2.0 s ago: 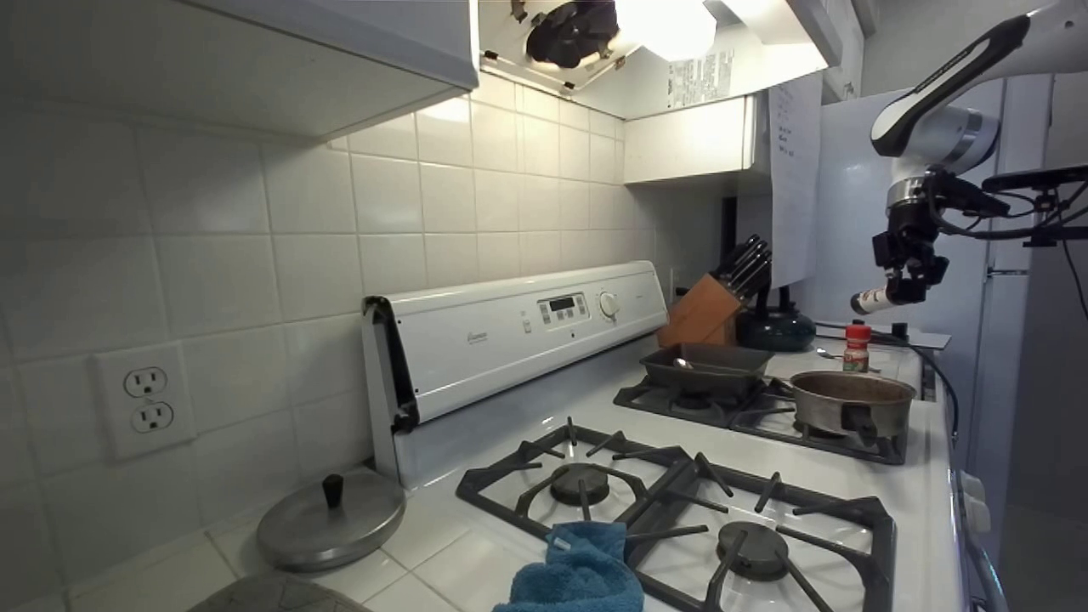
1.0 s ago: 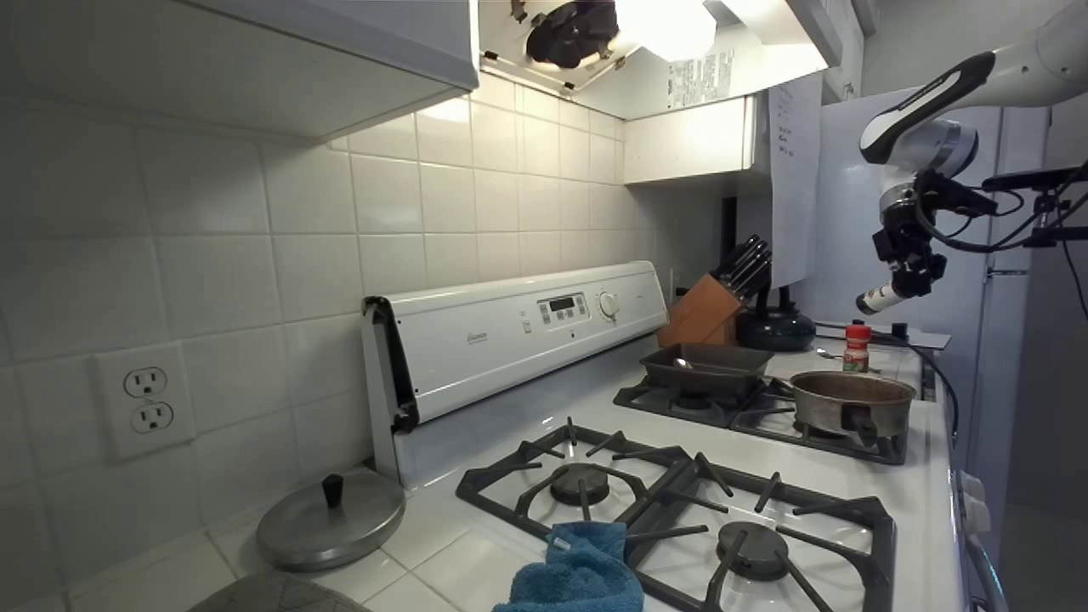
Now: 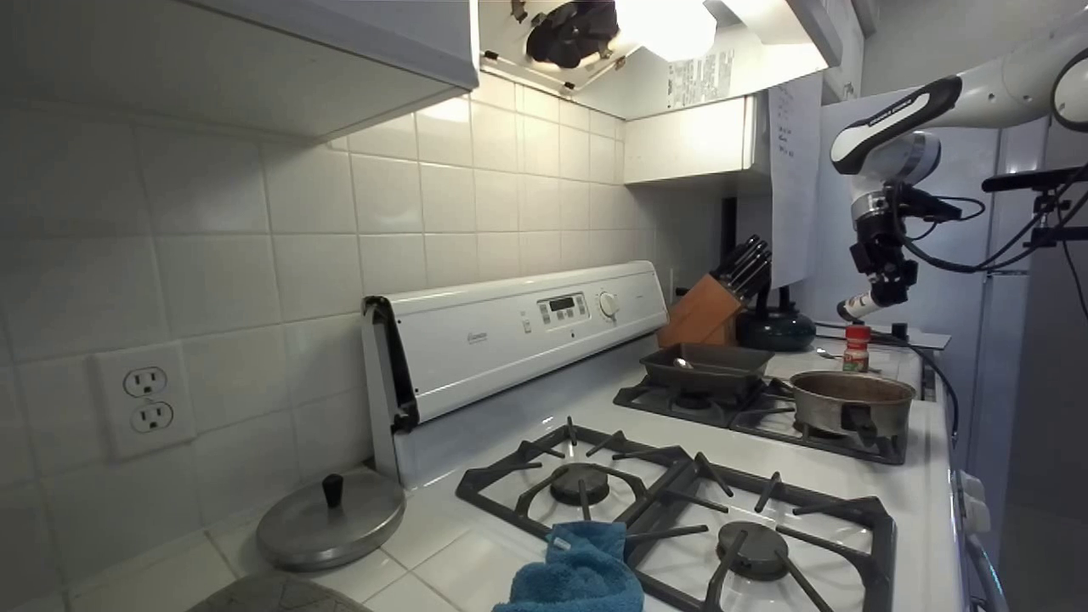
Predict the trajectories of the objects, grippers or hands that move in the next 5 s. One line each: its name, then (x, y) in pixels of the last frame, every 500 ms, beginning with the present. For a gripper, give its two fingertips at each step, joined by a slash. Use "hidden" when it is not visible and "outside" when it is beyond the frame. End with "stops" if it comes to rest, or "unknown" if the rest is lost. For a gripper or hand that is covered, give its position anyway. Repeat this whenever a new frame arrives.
white-labelled spice bottle with black cap: (865, 304) (847, 317) (831, 329) (815, 346) (806, 359) stops
gripper: (904, 302)/(884, 296) (876, 318)/(858, 314) (857, 337)/(840, 334) (839, 354)/(823, 351) (833, 369)/(816, 367) (836, 363)/(806, 361) (832, 360)/(802, 359) (841, 359)/(813, 358) (848, 362)/(822, 364) stops

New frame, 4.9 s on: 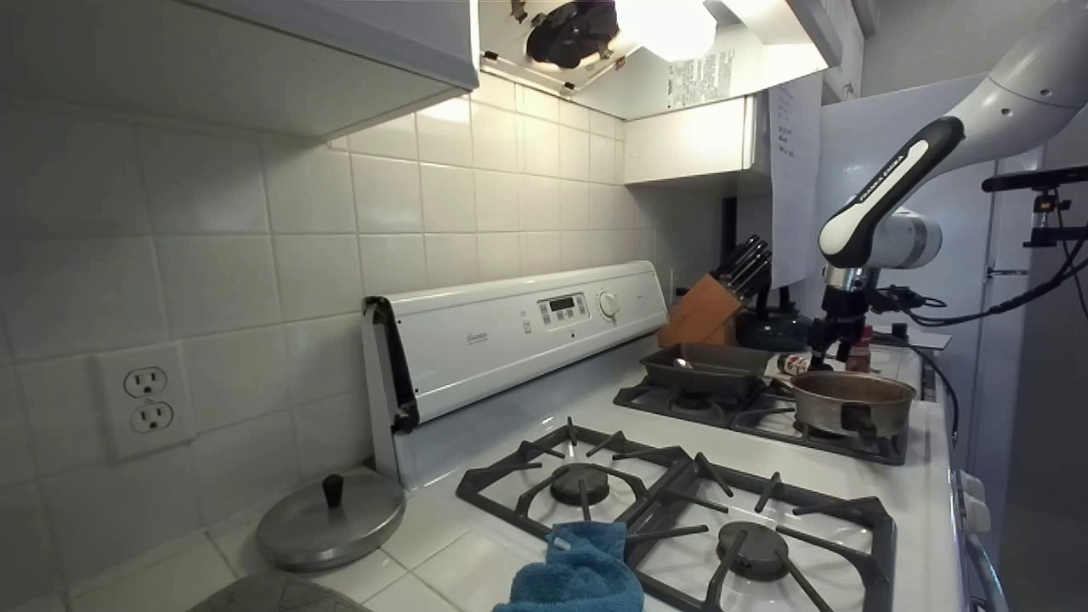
white-labelled spice bottle with black cap: (804, 364) (804, 364) (804, 364) (805, 363) (818, 355) (859, 334) (873, 316) (894, 318) stops
gripper: (841, 361)/(818, 367) (836, 365)/(813, 374) (833, 369)/(811, 379) (826, 375)/(814, 381) (842, 362)/(831, 366) (883, 335)/(875, 335) (897, 312)/(891, 309) (901, 309)/(896, 304) (901, 309)/(896, 304) (903, 308)/(898, 303) (907, 299)/(901, 295)

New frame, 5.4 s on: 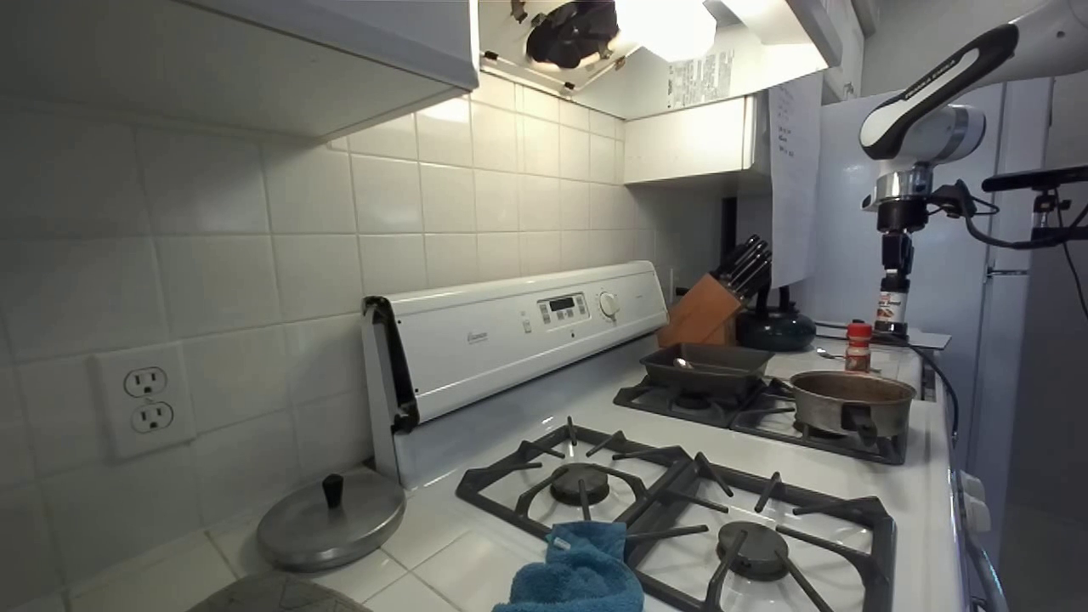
white-labelled spice bottle with black cap: (891, 306) (885, 301) (879, 297) (869, 297) stops
gripper: (901, 293)/(895, 291) (896, 286)/(890, 284) (888, 284)/(882, 283) (878, 284)/(872, 284) (871, 285)/(866, 285) (872, 285)/(866, 285) (871, 287)/(866, 287) (871, 287)/(866, 287) (872, 287)/(866, 287) (872, 283)/(864, 283) (870, 276)/(861, 276)

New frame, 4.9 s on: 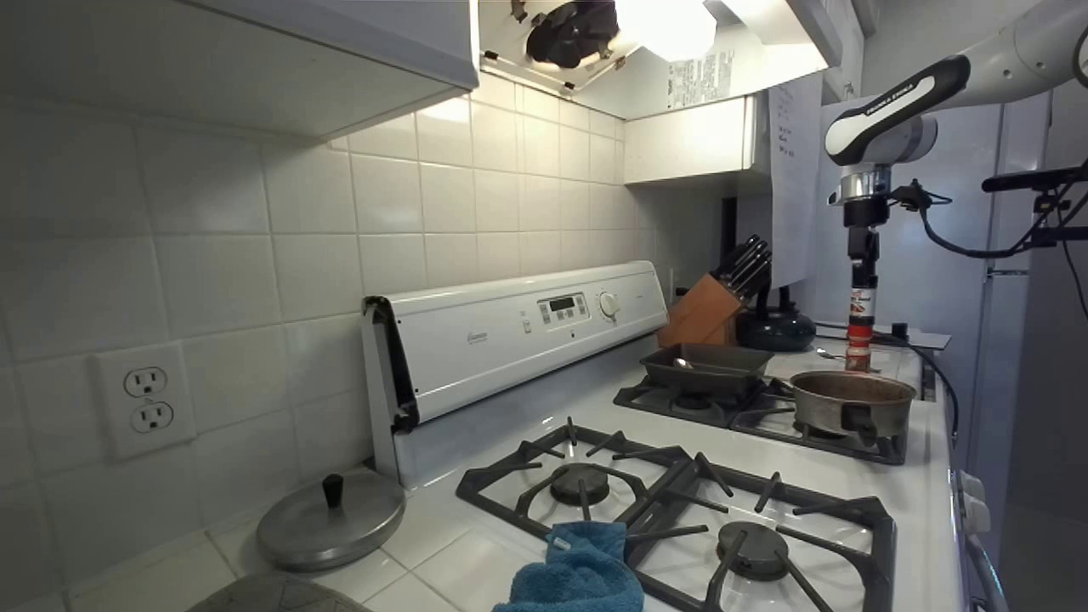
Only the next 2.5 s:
gripper: (871, 279)/(861, 279) (870, 263)/(860, 262) (873, 262)/(860, 259) (875, 262)/(857, 254) (902, 264)/(878, 253) (921, 263)/(888, 251)

